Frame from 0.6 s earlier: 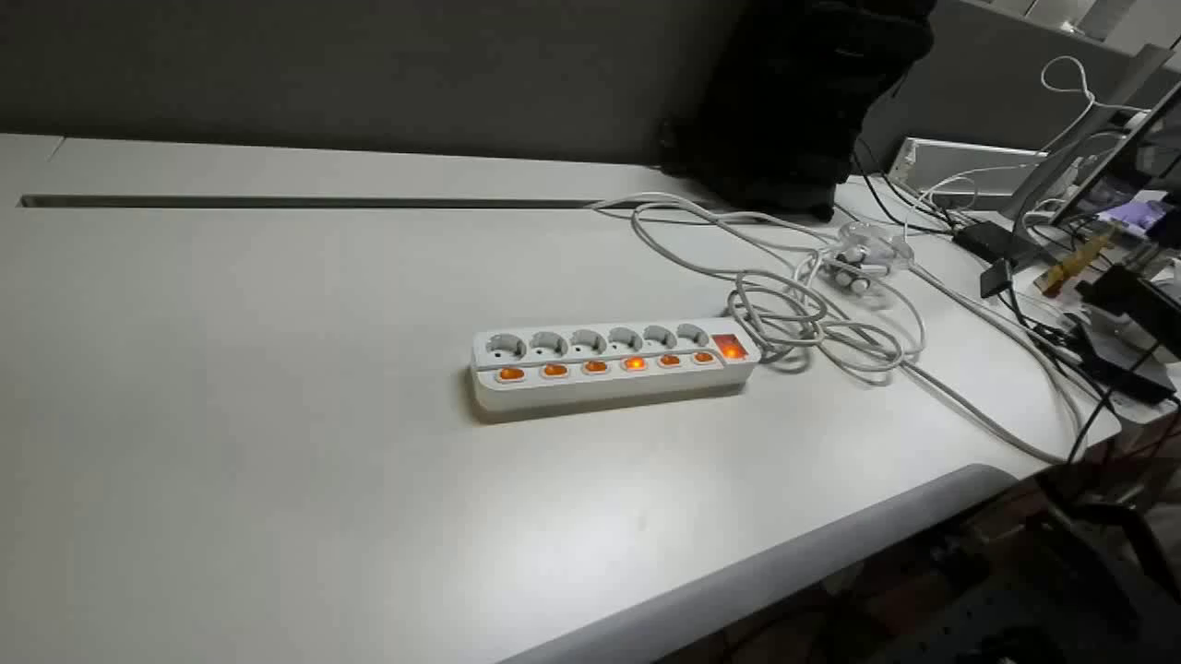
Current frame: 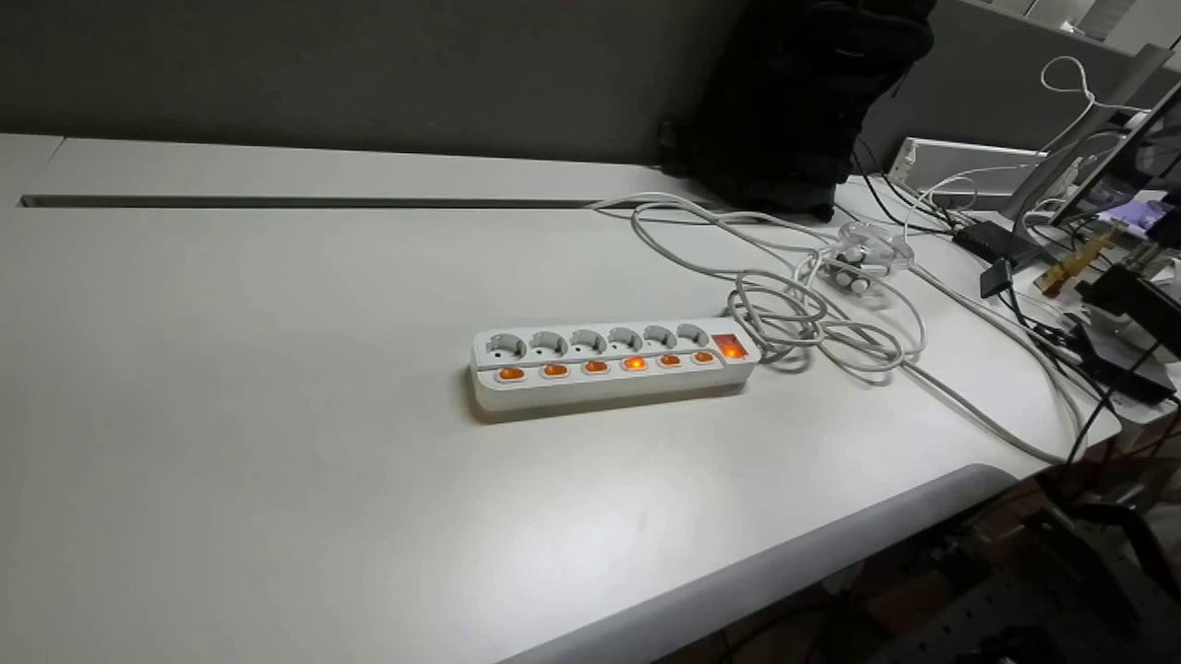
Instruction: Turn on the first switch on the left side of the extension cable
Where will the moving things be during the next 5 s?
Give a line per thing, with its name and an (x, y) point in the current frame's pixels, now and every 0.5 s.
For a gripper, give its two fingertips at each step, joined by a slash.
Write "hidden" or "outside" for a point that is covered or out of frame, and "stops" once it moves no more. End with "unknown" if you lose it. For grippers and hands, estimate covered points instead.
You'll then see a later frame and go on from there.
black robot gripper: outside outside (937, 185)/(954, 189) (731, 284)/(742, 284) (638, 330)/(647, 330) (594, 352)/(601, 352) (581, 350)/(589, 351) (538, 344)/(548, 346) (516, 337)/(526, 339) (511, 345)/(521, 347) (505, 352)/(514, 354)

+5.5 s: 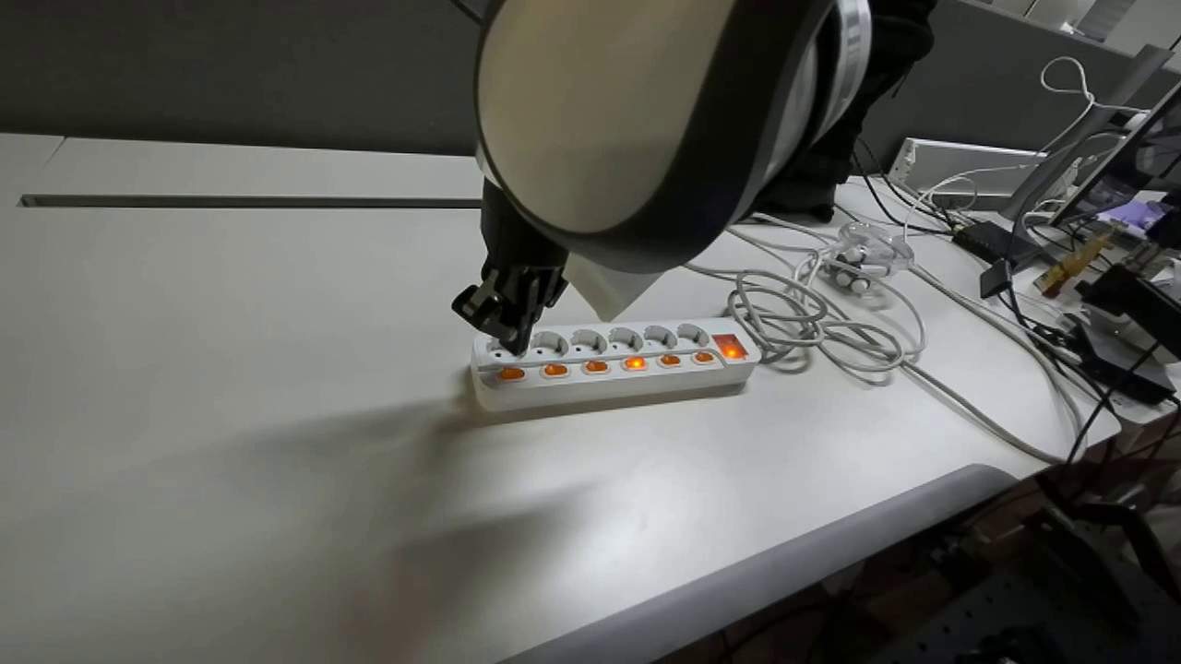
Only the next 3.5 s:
black robot gripper: (511, 350)/(520, 352) (509, 363)/(519, 364) (513, 373)/(522, 375) (499, 368)/(507, 370) (493, 365)/(502, 366) (494, 361)/(503, 362) (505, 363)/(512, 364) (524, 378)/(531, 380)

